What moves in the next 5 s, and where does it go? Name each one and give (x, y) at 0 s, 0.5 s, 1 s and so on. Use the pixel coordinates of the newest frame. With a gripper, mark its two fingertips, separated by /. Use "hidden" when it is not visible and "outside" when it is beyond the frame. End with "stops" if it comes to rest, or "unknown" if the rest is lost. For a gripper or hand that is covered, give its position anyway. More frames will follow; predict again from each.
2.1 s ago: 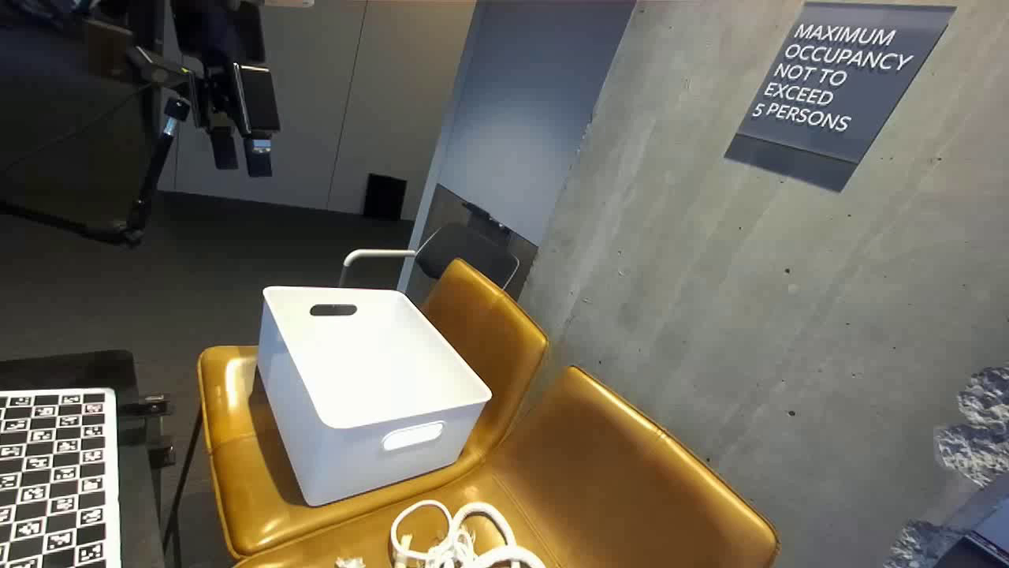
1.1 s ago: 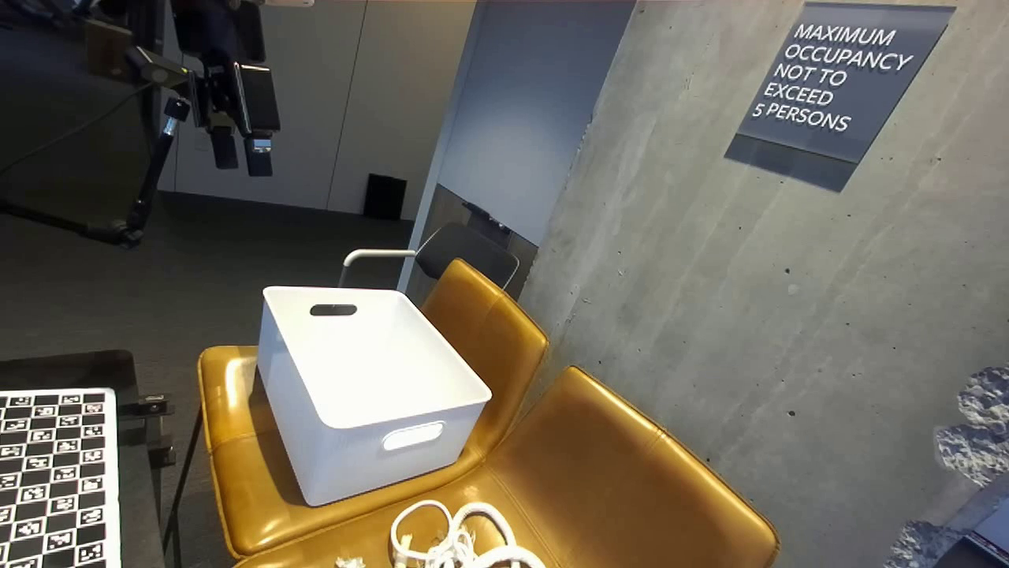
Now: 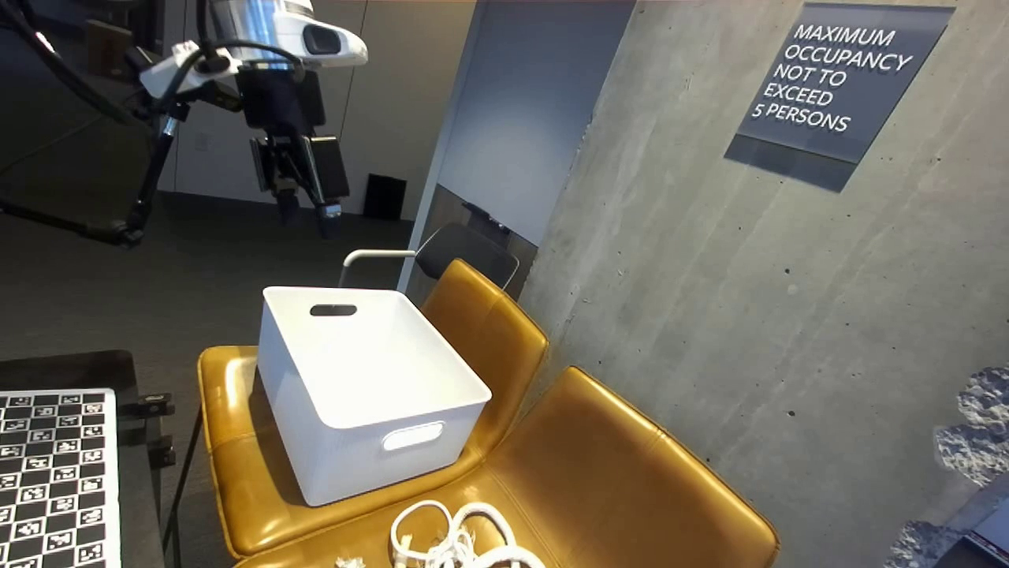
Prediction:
gripper: (334, 237)/(298, 229) (384, 350)/(348, 325) (394, 461)/(355, 419) (382, 532)/(343, 485) outside/(350, 524) outside/(360, 558) outside outside outside outside outside

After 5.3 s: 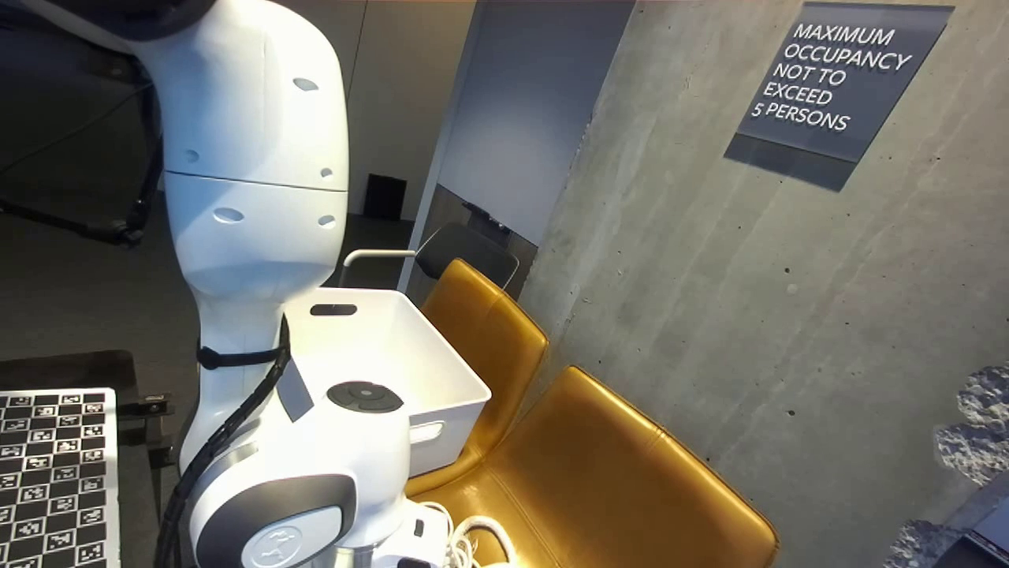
white braided rope: hidden hidden hidden (323, 562) (297, 562) (276, 562) (276, 562) hidden hidden hidden hidden
gripper: outside outside outside outside outside/(285, 559) (373, 558)/(299, 552) outside outside outside outside outside

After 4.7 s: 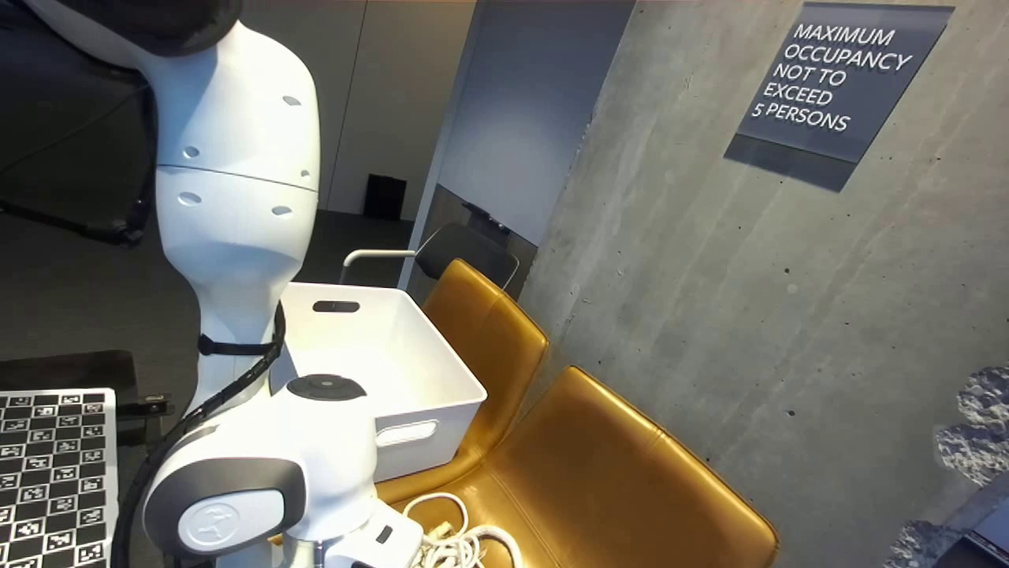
gripper: outside outside outside (438, 529)/(438, 529) (462, 425)/(454, 417) (390, 542)/(365, 496) outside outside outside outside outside

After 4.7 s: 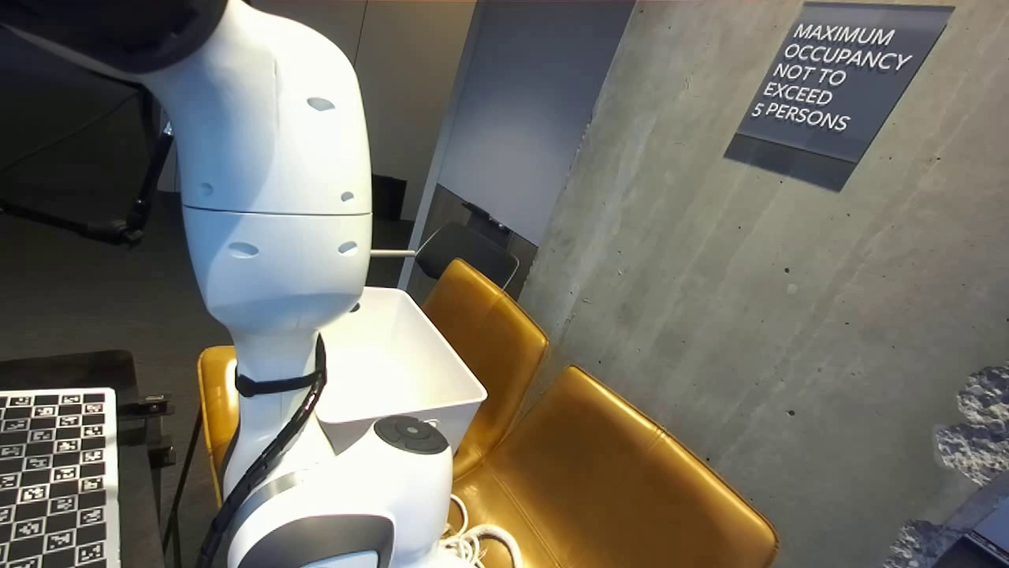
white braided rope: hidden hidden (386, 548) (410, 515) (462, 478) (504, 437) (506, 396) (499, 311) (440, 170) (413, 170) (454, 221)
gripper: outside outside outside (425, 532)/(425, 532) (454, 511)/(454, 511) (511, 363)/(511, 363) (516, 300)/(516, 300) (529, 124)/(529, 124) outside outside (462, 67)/(462, 67)

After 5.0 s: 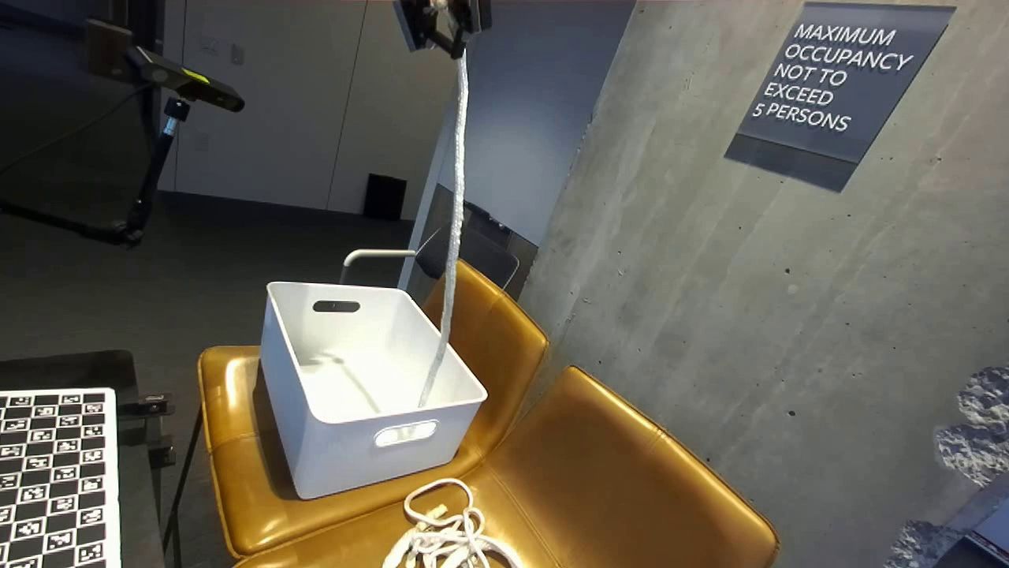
white braided rope: (454, 221) (395, 284) (358, 379) hidden hidden hidden hidden hidden hidden hidden hidden
gripper: (462, 67)/(462, 67) (448, 130)/(445, 131) (458, 181)/(426, 184) (462, 317)/(403, 310) (436, 443)/(372, 425) (420, 511)/(356, 492) (406, 556)/(344, 535) outside/(349, 561) outside outside outside

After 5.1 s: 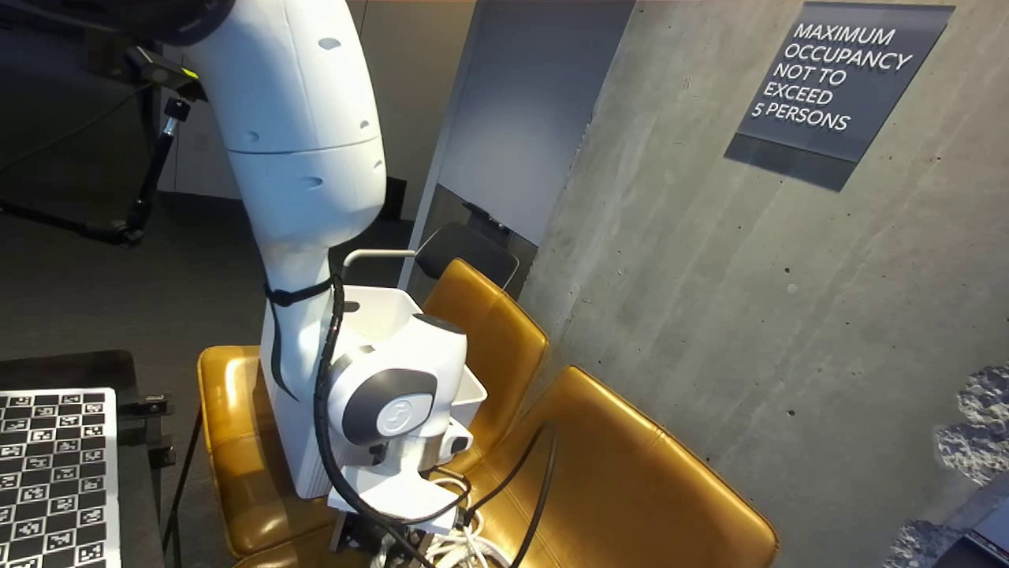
thick white rope: (443, 552) (440, 500) (478, 407) (456, 284) (436, 290) (416, 305) (408, 329) (407, 360) (390, 392) (383, 405) hidden
gripper: outside (435, 460)/(435, 460) (489, 307)/(489, 307) (466, 146)/(466, 146) (442, 98)/(442, 98) (434, 177)/(434, 177) (412, 228)/(412, 228) (417, 252)/(393, 253) (434, 304)/(377, 304) (469, 409)/(404, 401) (486, 496)/(430, 466)

